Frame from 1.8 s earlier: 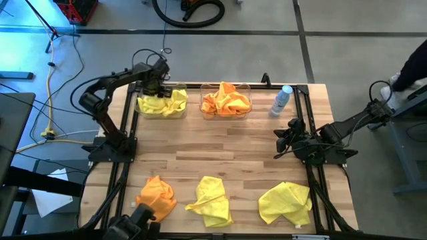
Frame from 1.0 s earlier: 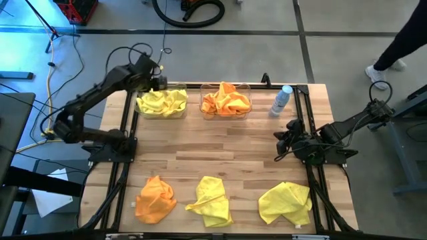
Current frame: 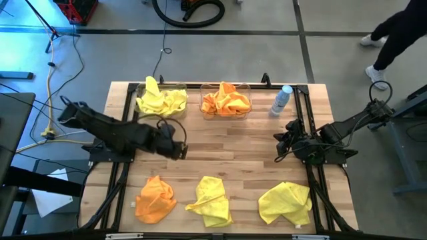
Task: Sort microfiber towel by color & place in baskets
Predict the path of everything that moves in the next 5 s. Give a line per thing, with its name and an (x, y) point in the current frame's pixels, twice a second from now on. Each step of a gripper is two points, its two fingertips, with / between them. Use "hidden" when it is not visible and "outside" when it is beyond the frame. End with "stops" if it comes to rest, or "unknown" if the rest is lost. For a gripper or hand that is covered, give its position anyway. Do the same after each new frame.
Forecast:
yellow microfiber towel: (286, 203) (286, 203) (286, 203) (286, 203) (286, 203) (275, 190) (250, 157) (240, 144) (237, 140) (202, 106) (168, 96)
robot's left gripper: (174, 146)/(178, 147) (174, 163)/(177, 165) (167, 165)/(169, 168) (166, 165)/(167, 169) (177, 162)/(178, 165) (190, 148)/(192, 155) (214, 144)/(217, 153) (235, 134)/(240, 143) (241, 136)/(241, 136) (204, 102)/(204, 102) (150, 87)/(150, 87)
robot's right gripper: (274, 136)/(274, 136) (261, 144)/(261, 144) (260, 160)/(260, 160) (281, 186)/(285, 185) (285, 202)/(295, 199) (281, 189)/(284, 187) (254, 151)/(255, 150) (241, 143)/(241, 143) (241, 142)/(242, 139) (243, 137)/(245, 134) (245, 127)/(248, 125)

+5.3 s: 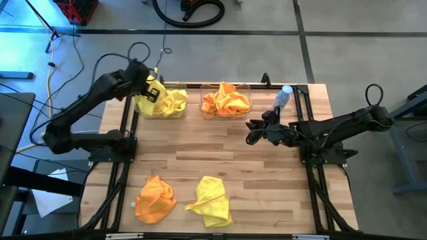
robot's left gripper: (145, 85)/(145, 85) (160, 98)/(160, 98) (156, 96)/(160, 98) (154, 88)/(159, 89) (157, 102)/(162, 103) (157, 100)/(162, 101) (155, 93)/(159, 94) (160, 102)/(165, 103) (160, 96)/(164, 98) (158, 102)/(163, 102) (160, 139)/(165, 140)
robot's right gripper: (246, 123)/(249, 121) (246, 124)/(249, 123) (246, 125)/(249, 123) (246, 124)/(250, 122) (246, 120)/(250, 119) (247, 123)/(251, 122) (248, 123)/(252, 122) (248, 123)/(252, 122) (248, 123)/(252, 122) (248, 125)/(252, 123) (247, 132)/(249, 129)

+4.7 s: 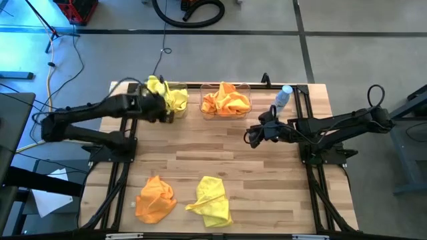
orange microfiber towel: (155, 200) (155, 200) (155, 200) (155, 207) (169, 178) (184, 148) (199, 118) (195, 115) (207, 111) (218, 107) (220, 105)
robot's left gripper: (162, 114)/(167, 115) (156, 159)/(161, 160) (150, 197)/(156, 199) (153, 202)/(156, 204) (169, 179)/(169, 179) (184, 145)/(184, 145) (192, 114)/(192, 114) (194, 110)/(194, 110) (192, 107)/(193, 111) (176, 109)/(178, 114) (173, 112)/(176, 116)
robot's right gripper: (247, 130)/(250, 127) (247, 132)/(249, 129) (248, 133)/(251, 129) (248, 133)/(251, 129) (244, 131)/(247, 128) (229, 133)/(230, 129) (204, 120)/(208, 111) (190, 117)/(195, 108) (203, 111)/(204, 110) (234, 89)/(234, 88) (218, 97)/(219, 96)

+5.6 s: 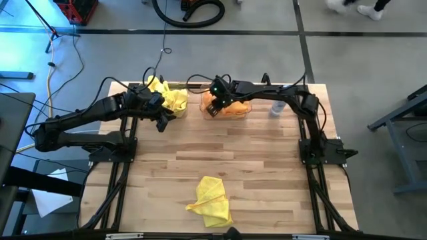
robot's left gripper: (173, 113)/(176, 116) (174, 115)/(176, 119) (174, 115)/(176, 119) (174, 115)/(176, 119) (174, 115)/(176, 119) (174, 115)/(176, 119) (174, 115)/(176, 119) (175, 114)/(177, 118) (174, 111)/(177, 115) (176, 116)/(178, 121) (197, 139)/(200, 144)
robot's right gripper: (213, 107)/(215, 105) (217, 102)/(221, 99) (218, 100)/(222, 98) (220, 101)/(224, 99) (216, 101)/(221, 98) (215, 103)/(219, 101) (214, 94)/(218, 92) (218, 104)/(218, 104) (217, 104)/(218, 104) (226, 104)/(230, 101) (242, 130)/(246, 127)

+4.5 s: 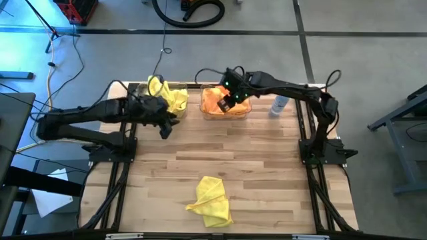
yellow microfiber towel: (211, 203) (211, 203) (211, 203) (210, 201) (202, 181) (182, 110) (171, 94) (166, 96) stops
robot's left gripper: (176, 116)/(178, 121) (197, 139)/(200, 144) (211, 176)/(210, 182) (216, 197)/(213, 202) (209, 186)/(209, 186) (182, 112)/(182, 112) (164, 89)/(164, 89) (176, 106)/(176, 106) (175, 97)/(176, 100) (172, 90)/(175, 97) (188, 110)/(189, 113)
robot's right gripper: (226, 104)/(230, 101) (242, 130)/(246, 127) (260, 155)/(264, 152) (263, 160)/(265, 157) (262, 157)/(265, 154) (260, 149)/(263, 146) (258, 136)/(262, 134) (256, 127)/(260, 126) (255, 125)/(259, 124) (256, 128)/(261, 126) (261, 136)/(262, 136)

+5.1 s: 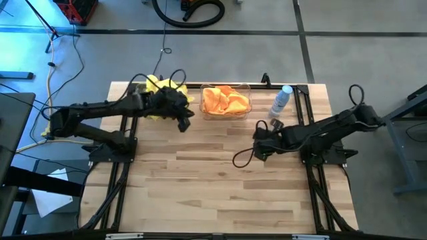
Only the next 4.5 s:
robot's left gripper: (192, 113)/(193, 114) (204, 127)/(204, 127) (204, 135)/(204, 135) (204, 139)/(204, 139) (204, 139)/(204, 139) (204, 139)/(204, 139) (204, 138)/(204, 138) (201, 139)/(201, 139) (185, 139)/(185, 139) (171, 141)/(171, 141)
robot's right gripper: (260, 137)/(261, 137) (252, 143)/(252, 143) (262, 146)/(262, 146) (265, 142)/(265, 142) (268, 138)/(268, 138) (270, 142)/(270, 142) stops

